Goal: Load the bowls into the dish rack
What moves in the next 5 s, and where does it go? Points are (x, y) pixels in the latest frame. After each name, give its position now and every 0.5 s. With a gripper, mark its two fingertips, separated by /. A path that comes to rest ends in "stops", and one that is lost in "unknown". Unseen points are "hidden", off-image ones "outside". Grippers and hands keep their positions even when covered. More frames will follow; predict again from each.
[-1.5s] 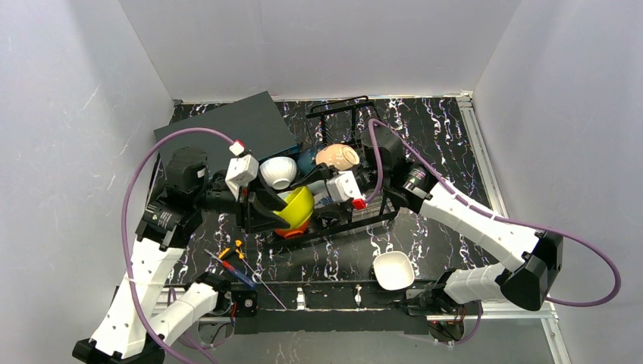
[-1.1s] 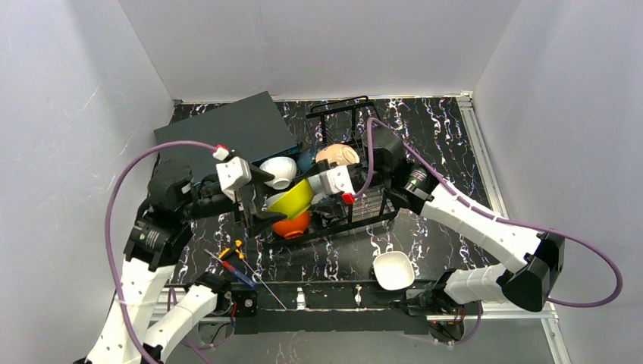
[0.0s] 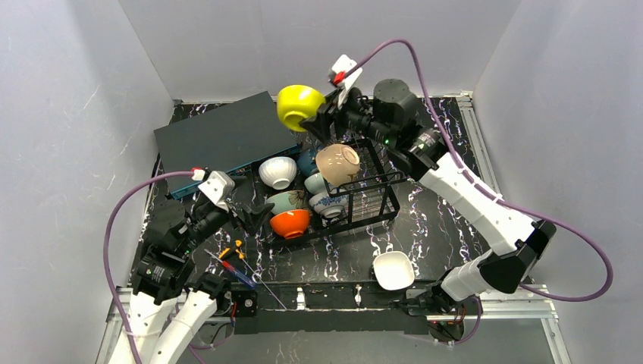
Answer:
round yellow bowl: (300, 108) (331, 117) (363, 126) (383, 134) (385, 140) (387, 145) (387, 148) (384, 149) (380, 154) stops
robot's left gripper: (250, 179)/(274, 201) (258, 193)/(281, 205) (261, 196)/(283, 204) (262, 199)/(284, 206) (262, 200)/(284, 207) (264, 200)/(285, 206) (265, 200)/(287, 206) stops
robot's right gripper: (302, 121)/(317, 103) (360, 96)/(375, 94) (382, 113)/(397, 116) (380, 140)/(395, 146) (381, 146)/(396, 152) (384, 146)/(401, 151) (384, 150)/(400, 155) (382, 151)/(399, 155) (378, 150)/(400, 155) (378, 150)/(400, 154) (391, 147)/(417, 151)

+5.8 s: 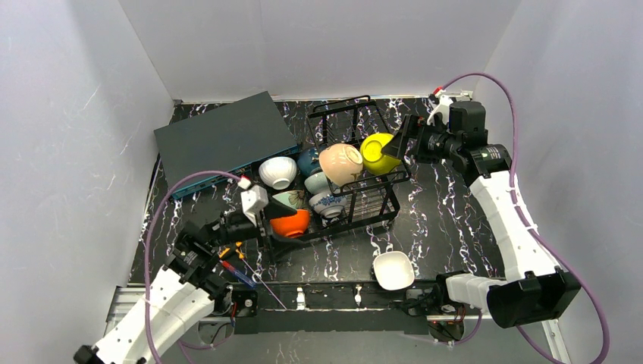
round yellow bowl: (380, 153) (380, 153) (380, 153) (380, 153) (380, 153) (380, 153) (379, 153) (378, 153) (363, 155) (356, 164) (352, 171)
square lime bowl with white inside: (393, 270) (393, 270) (393, 270) (392, 269) (392, 266) (391, 264) (387, 262) (379, 258) (353, 251) (328, 245) (322, 246)
black wire dish rack: (328, 178) (328, 178) (328, 178) (328, 178) (328, 178) (328, 178) (328, 178) (327, 178) (317, 178) (312, 181) (310, 185)
large tan bowl: (341, 164) (341, 164) (341, 164) (340, 164) (339, 164) (339, 164) (338, 164) (336, 164) (321, 165) (314, 171) (310, 178)
round white bowl: (277, 172) (277, 172) (277, 172) (277, 172) (277, 172) (277, 172) (277, 172) (277, 172) (266, 172) (263, 174) (262, 176)
orange bowl: (290, 223) (290, 223) (290, 223) (290, 223) (290, 223) (290, 223) (290, 223) (290, 223) (275, 223) (267, 226) (262, 229)
pale green floral bowl: (285, 202) (285, 202) (285, 202) (285, 202) (285, 202) (285, 202) (285, 202) (285, 202) (272, 203) (265, 206) (262, 208)
blue and white patterned bowl: (329, 205) (329, 205) (329, 205) (329, 205) (329, 205) (329, 205) (329, 205) (328, 205) (315, 206) (308, 211) (304, 215)
robot's left gripper: (298, 215)/(306, 242) (342, 261)/(339, 295) (373, 280)/(363, 309) (383, 281)/(370, 303) (384, 278)/(376, 291) (382, 284)/(382, 284) (386, 283)/(386, 283) (379, 279)/(379, 279) (360, 263)/(360, 263) (334, 254)/(334, 254) (325, 252)/(325, 252)
robot's right gripper: (383, 149)/(406, 153) (381, 152)/(404, 156) (382, 156)/(405, 159) (382, 167)/(404, 168) (381, 167)/(403, 168) (381, 167)/(403, 169) (381, 166)/(403, 168) (379, 160)/(399, 164) (366, 162)/(385, 164) (356, 174)/(376, 168) (354, 184)/(370, 164)

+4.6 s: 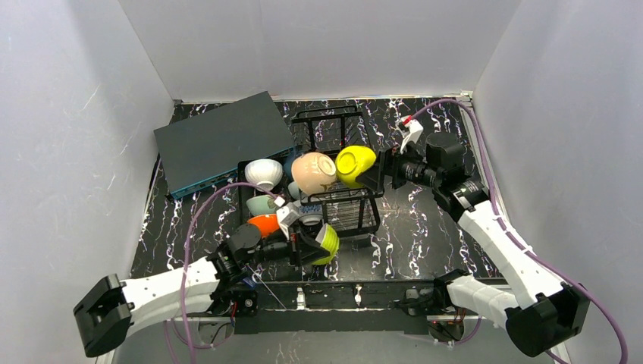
square lime bowl with white inside: (323, 244) (322, 246) (327, 247) (328, 251) (327, 251) (327, 250) (328, 251) (333, 254) (335, 254) stops
robot's left gripper: (330, 252)/(330, 252) (326, 253)/(326, 253) (330, 259)/(330, 259) (329, 263)/(329, 263) (330, 263)/(330, 263) (330, 262)/(330, 262) (328, 266)/(328, 266) (330, 268)/(330, 268) (338, 261)/(338, 261) stops
robot's right gripper: (355, 177)/(374, 169) (355, 184)/(370, 161) (360, 186)/(375, 156) (355, 174)/(373, 153) (358, 173)/(380, 159) (362, 179)/(383, 159) (360, 206)/(369, 172) (368, 239)/(363, 197) (370, 259)/(354, 220) (355, 269)/(337, 231) (336, 271)/(323, 241)

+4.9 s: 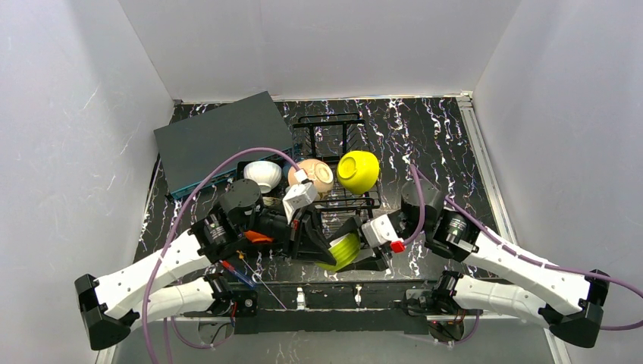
square lime bowl with white inside: (340, 252) (337, 253) (335, 255) (333, 255) (331, 248) (321, 232) (306, 201) (307, 162) (312, 135) (323, 120) (333, 117)
robot's left gripper: (337, 260)/(337, 260) (335, 258)/(335, 258) (335, 260)/(335, 260) (332, 262)/(332, 263) (323, 230)/(323, 261) (282, 166)/(308, 188) (258, 142)/(291, 150) (236, 145)/(261, 136) (229, 144)/(254, 135) (231, 141)/(256, 135) (237, 144)/(261, 137)
robot's right gripper: (336, 270)/(324, 243) (340, 268)/(327, 231) (342, 269)/(329, 230) (339, 265)/(330, 239) (336, 260)/(329, 236) (325, 240)/(322, 215) (305, 212)/(308, 189) (298, 179)/(306, 160) (315, 120)/(328, 114) (310, 116)/(323, 112) (336, 99)/(351, 99)

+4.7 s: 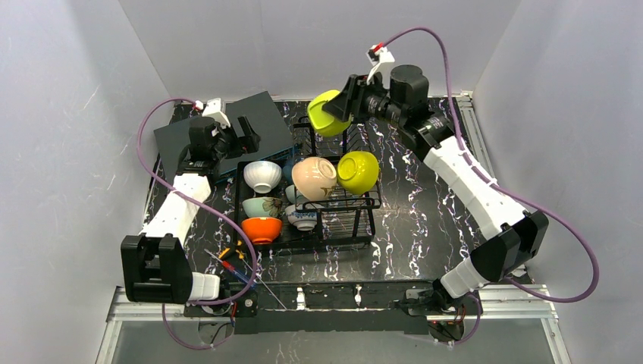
square lime bowl with white inside: (330, 114) (336, 119) (343, 125) (353, 136) stops
robot's left gripper: (235, 144)/(259, 137) (237, 144)/(261, 137) (238, 144)/(262, 137) (239, 144)/(262, 137) (241, 145)/(264, 138) (243, 144)/(266, 138) (244, 144)/(266, 138) (244, 144)/(267, 138) (241, 144)/(264, 138) (234, 149)/(258, 143) (196, 178)/(222, 165)
robot's right gripper: (324, 106)/(338, 104) (337, 105)/(353, 106) (339, 111)/(354, 113) (348, 125)/(364, 127) (351, 125)/(367, 128) (354, 122)/(380, 126) (355, 123)/(382, 127) (355, 127)/(382, 130) (364, 121)/(393, 123) (412, 140)/(442, 151) (428, 184)/(456, 194)

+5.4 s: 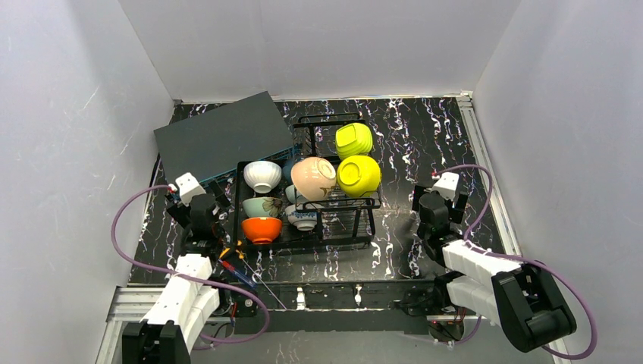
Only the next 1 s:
robot's left gripper: (188, 208)/(212, 192) (195, 208)/(220, 194) (204, 188)/(230, 178)
robot's right gripper: (428, 194)/(457, 201) (424, 190)/(453, 196) (418, 188)/(447, 191)

